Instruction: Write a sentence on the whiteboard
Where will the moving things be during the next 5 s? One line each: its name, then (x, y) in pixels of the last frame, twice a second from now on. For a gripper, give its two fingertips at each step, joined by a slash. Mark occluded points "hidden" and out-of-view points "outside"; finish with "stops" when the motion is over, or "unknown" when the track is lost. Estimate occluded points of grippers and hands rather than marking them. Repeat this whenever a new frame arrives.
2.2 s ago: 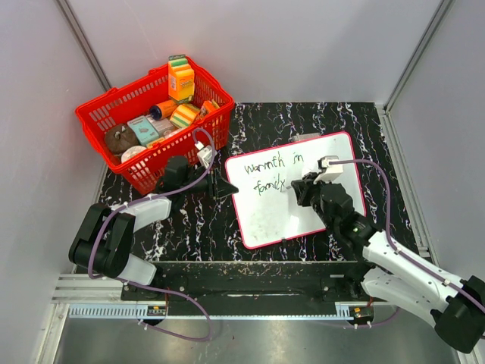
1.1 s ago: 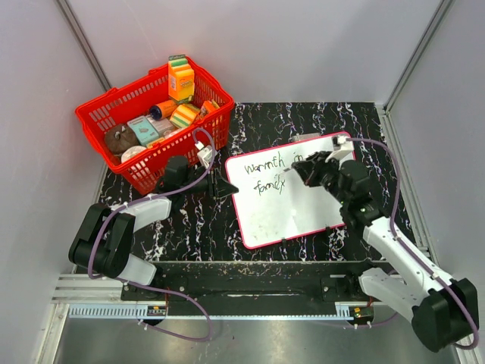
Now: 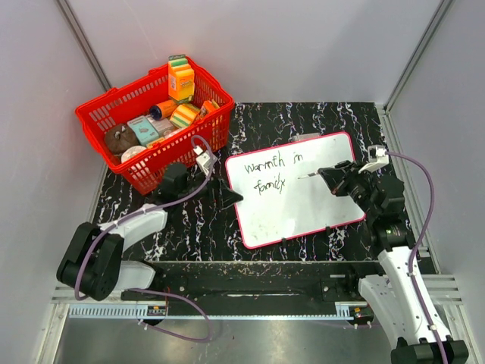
red-framed whiteboard: (296, 190) (296, 190) (297, 188) (295, 189) (290, 190) stops
white marker pen: (321, 172) (321, 175) (321, 177) (322, 178) (314, 179) (307, 177) (309, 169) (306, 167) (306, 168) (307, 171) (307, 177)
robot's left gripper: (232, 186)/(243, 197) (235, 202)/(243, 209) (249, 201)/(250, 202) (247, 199)/(248, 199) (237, 203)/(238, 203) stops
robot's right gripper: (322, 169)/(322, 169) (323, 172)/(323, 172) (323, 174)/(323, 174) (323, 175)/(323, 175) (321, 175)/(321, 175) (302, 174)/(303, 174) (307, 166)/(308, 166) (304, 164)/(304, 164) (304, 164)/(304, 164) (305, 169)/(305, 169) (305, 175)/(305, 175)

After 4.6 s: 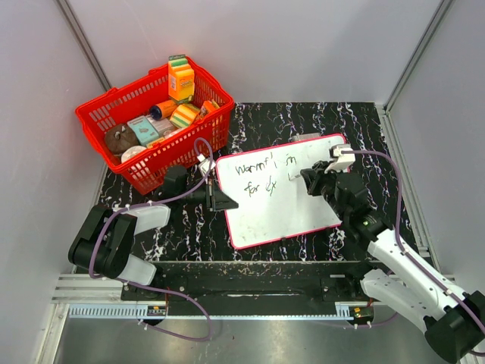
robot's right gripper: (305, 170)/(305, 170) (305, 176)/(306, 176) (307, 174)/(307, 174) (310, 167)/(310, 167) (309, 168)/(309, 168) (308, 170)/(308, 170) (307, 172)/(307, 172) (310, 177)/(310, 177) (309, 171)/(309, 171) (308, 167)/(308, 167) (313, 164)/(313, 164)

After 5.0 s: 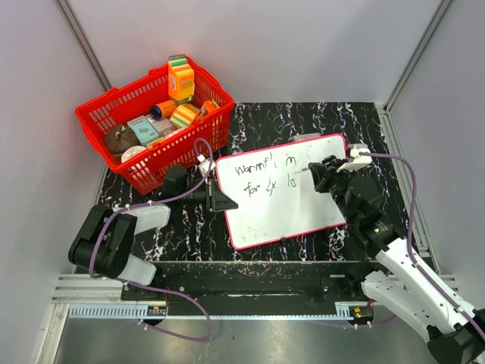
robot's right gripper: (313, 164)/(313, 164) (312, 165)/(312, 165) (313, 165)/(313, 165) (313, 168)/(313, 168) (313, 171)/(313, 171) (314, 174)/(314, 174) (315, 173)/(315, 173) (315, 169)/(316, 169) (316, 166)/(316, 166) (322, 164)/(322, 164) (319, 167)/(319, 167)

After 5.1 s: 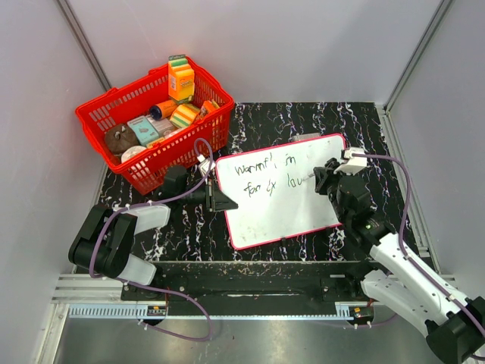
white marker pen: (320, 173) (320, 174) (321, 173) (320, 171) (318, 171) (319, 175) (322, 176) (325, 177) (332, 174) (328, 176) (325, 179)
robot's left gripper: (237, 205)/(237, 205) (237, 205)/(237, 205) (237, 205)/(237, 205) (237, 205)/(237, 205) (237, 205)/(237, 205) (237, 205)/(237, 205) (237, 205)/(237, 205) (237, 205)/(237, 205) (237, 205)/(237, 205) (234, 203)/(238, 205) (229, 199)/(239, 207)
robot's right gripper: (318, 168)/(318, 168) (318, 169)/(318, 170) (322, 168)/(322, 168) (319, 166)/(319, 166) (317, 167)/(317, 167) (318, 171)/(318, 171) (321, 173)/(321, 173) (324, 172)/(324, 172) (332, 170)/(332, 170) (326, 172)/(326, 172) (323, 175)/(323, 175)

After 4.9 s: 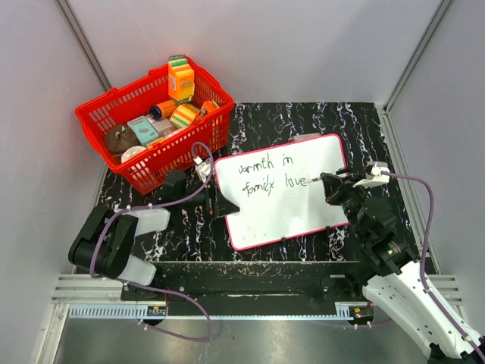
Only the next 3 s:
white marker pen: (326, 177) (319, 189) (315, 219) (306, 247) (302, 254) stops
robot's left gripper: (231, 200)/(239, 207) (219, 193)/(233, 202) (196, 188)/(216, 193) (194, 189)/(214, 193) (194, 189)/(214, 193) (195, 190)/(215, 195) (188, 190)/(209, 192)
robot's right gripper: (324, 174)/(324, 174) (318, 185)/(318, 185) (311, 219)/(311, 219) (305, 245)/(305, 245) (300, 244)/(311, 253) (299, 233)/(314, 245) (304, 211)/(325, 221)

